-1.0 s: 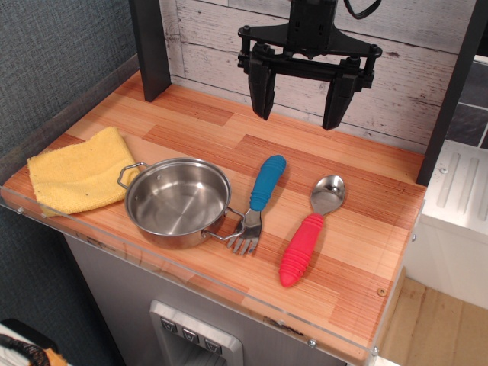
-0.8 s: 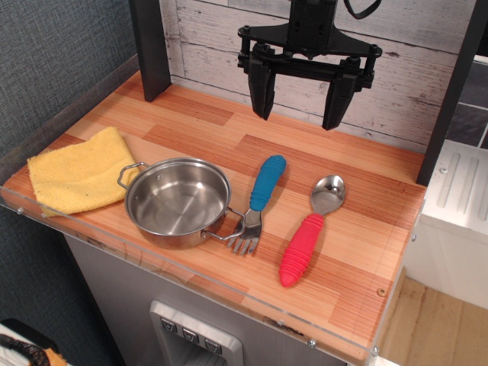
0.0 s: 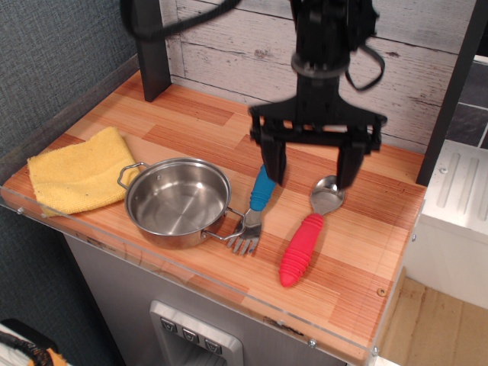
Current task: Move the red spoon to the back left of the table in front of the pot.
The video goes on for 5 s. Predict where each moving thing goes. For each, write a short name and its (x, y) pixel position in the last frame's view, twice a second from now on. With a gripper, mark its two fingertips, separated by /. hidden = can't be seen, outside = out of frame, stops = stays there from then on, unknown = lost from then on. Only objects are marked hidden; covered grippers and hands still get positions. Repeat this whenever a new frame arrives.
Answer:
red-handled spoon: (311, 230) (311, 230) (311, 230) (306, 218) (304, 171) (258, 118) (227, 96) (218, 111) (214, 123) stops
black robot gripper: (278, 184)/(343, 188) (279, 226)/(342, 235) (274, 246)/(333, 254) (286, 236)/(319, 240) (291, 194)/(324, 192) (254, 139)/(278, 127) (236, 114)/(249, 101) (228, 125)/(236, 110) (223, 137)/(232, 120) (216, 140)/(230, 117) (208, 128)/(230, 102)

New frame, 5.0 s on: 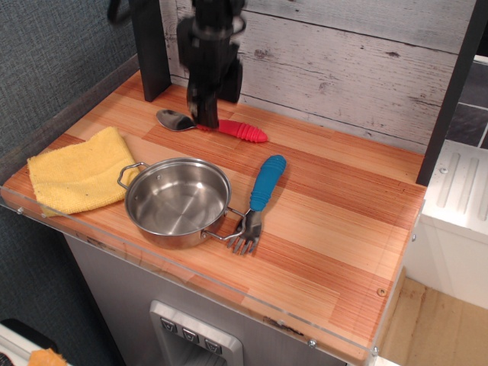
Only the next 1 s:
black robot gripper: (208, 128)/(230, 102) (181, 98)/(219, 78) (133, 79)/(193, 67)

